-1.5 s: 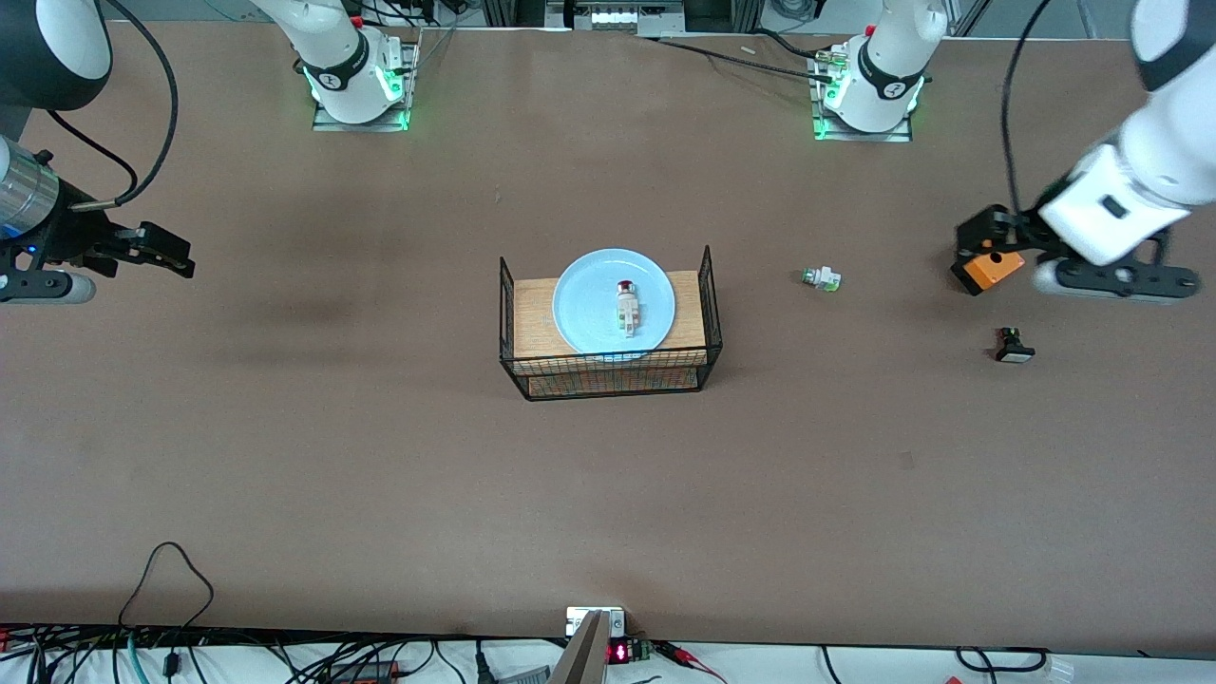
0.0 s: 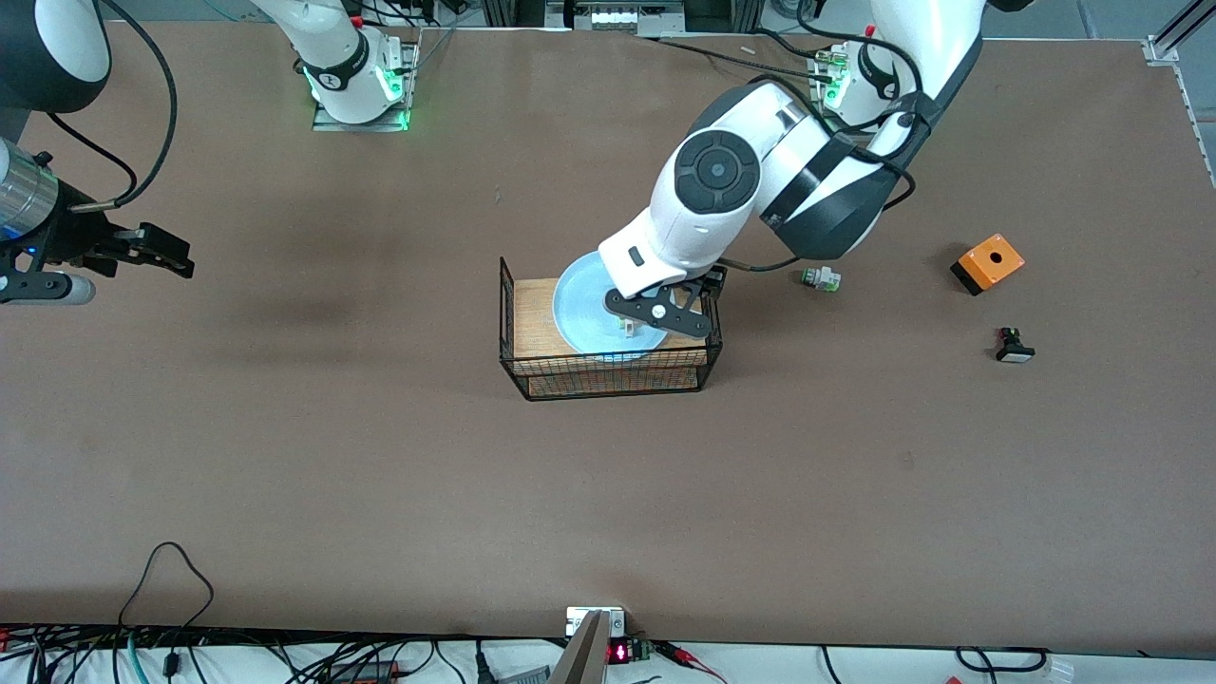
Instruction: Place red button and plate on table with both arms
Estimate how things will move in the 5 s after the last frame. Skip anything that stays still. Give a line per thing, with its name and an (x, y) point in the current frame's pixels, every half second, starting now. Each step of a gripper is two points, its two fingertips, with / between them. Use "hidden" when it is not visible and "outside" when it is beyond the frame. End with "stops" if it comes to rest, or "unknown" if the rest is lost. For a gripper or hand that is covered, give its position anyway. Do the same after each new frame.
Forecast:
red button with white-green body: (627, 308) hidden hidden hidden hidden hidden (798, 325) (880, 342) (974, 354) (1015, 350) (1023, 346)
robot's left gripper: (627, 275)/(686, 293) (605, 287)/(663, 299) (603, 296)/(659, 306) (601, 301)/(644, 306) (609, 304)/(629, 305) (643, 298)/(665, 298) (727, 296)/(751, 293) (882, 335)/(907, 335) (943, 335)/(968, 335) (998, 331)/(1022, 332) (1002, 328)/(1026, 329)
robot's right gripper: (116, 271)/(186, 272) (122, 269)/(193, 269) (150, 266)/(219, 266) (207, 256)/(262, 274) (264, 249)/(318, 268) (319, 234)/(373, 260) (387, 224)/(438, 258) (456, 227)/(504, 266) (492, 229)/(531, 274) (506, 236)/(543, 283) (552, 249)/(593, 287)

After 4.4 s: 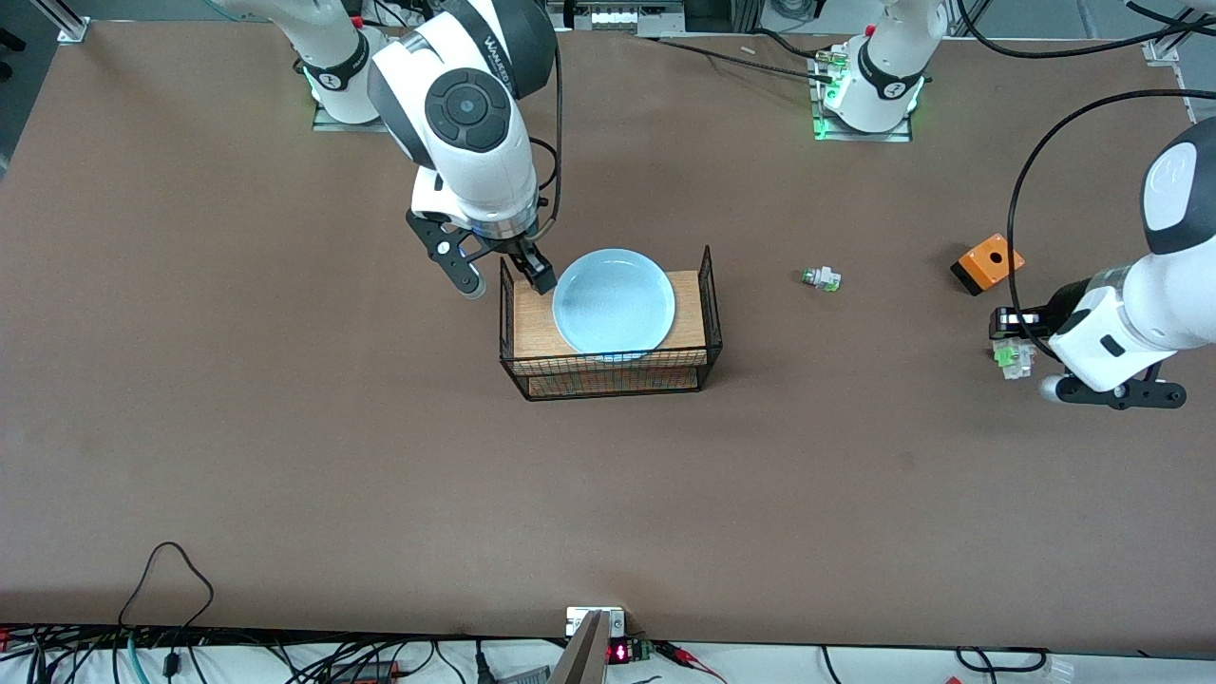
light blue plate: (614, 304) (614, 304) (614, 304) (614, 304) (614, 304) (625, 294) (634, 275) (623, 262) (604, 242) (558, 198) (512, 155)
red button with white-green body: (1013, 352) (1022, 346) (1016, 344) (993, 336) (963, 327) (932, 321) (916, 319) stops
robot's left gripper: (993, 332)/(1017, 333) (1002, 327)/(1026, 328) (1006, 325)/(1031, 325) (967, 325)/(990, 326) (950, 312)/(971, 312) (922, 304)/(940, 304) (903, 305)/(920, 305) (896, 310)/(920, 310) (909, 314)/(961, 313) (985, 299)/(1053, 298) (1006, 287)/(1079, 286)
robot's right gripper: (500, 236)/(537, 283) (546, 248)/(586, 288) (558, 250)/(599, 286) (561, 250)/(600, 284) (564, 253)/(599, 282) (579, 258)/(590, 267) (592, 248)/(597, 252) (572, 223)/(575, 225) (569, 205)/(571, 207) (547, 168)/(549, 169) (503, 110)/(505, 112)

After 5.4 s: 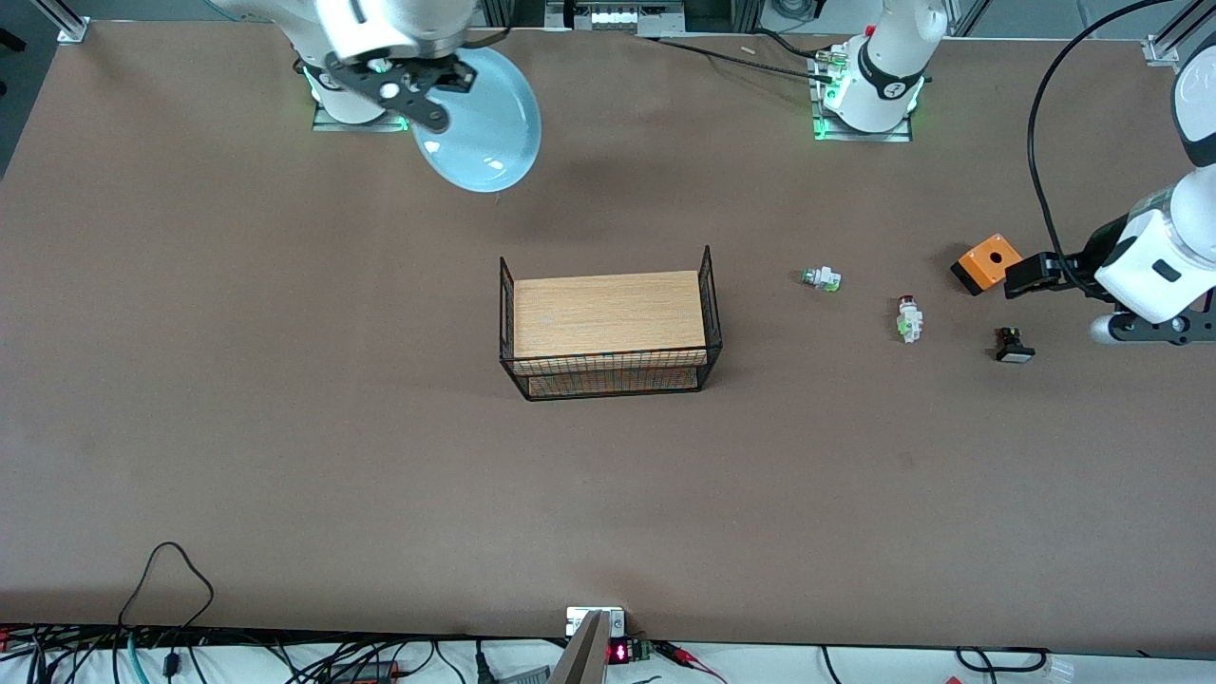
light blue plate: (475, 120) (362, 170) (295, 232) (266, 292) (266, 339) (276, 371) (289, 383) stops
robot's left gripper: (1010, 293)/(1084, 291) (1044, 291)/(1122, 286) (1048, 283)/(1128, 279) (1049, 270)/(1129, 266) (1043, 261)/(1121, 258) stops
robot's right gripper: (412, 81)/(414, 82) (276, 146)/(278, 146) (223, 228)/(225, 228) (201, 293)/(203, 293) (212, 349)/(214, 349) (226, 380)/(227, 380) (241, 393)/(244, 392) (238, 409)/(257, 405) (202, 429)/(245, 417) (164, 412)/(212, 400) (115, 347)/(179, 338)

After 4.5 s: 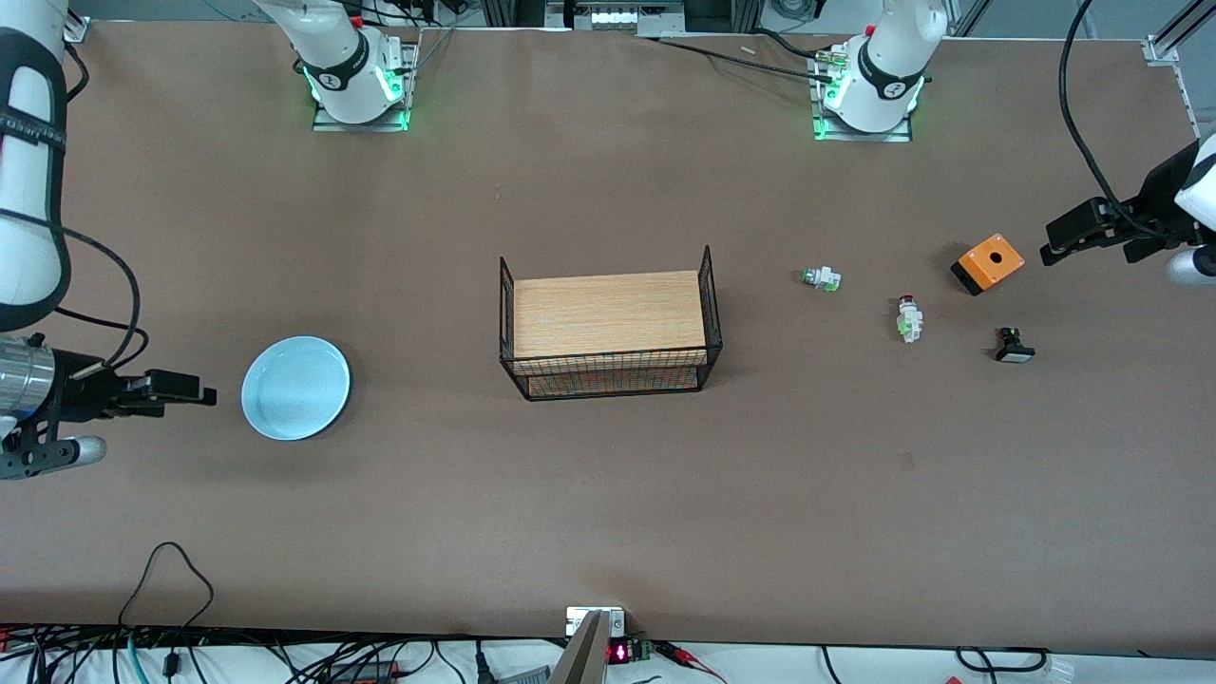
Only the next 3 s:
robot's right gripper: (164, 408)/(212, 398) (111, 343)/(176, 334) (111, 313)/(179, 304) (133, 291)/(199, 282) (149, 256)/(214, 248) (120, 286)/(191, 276) (96, 287)/(169, 281)

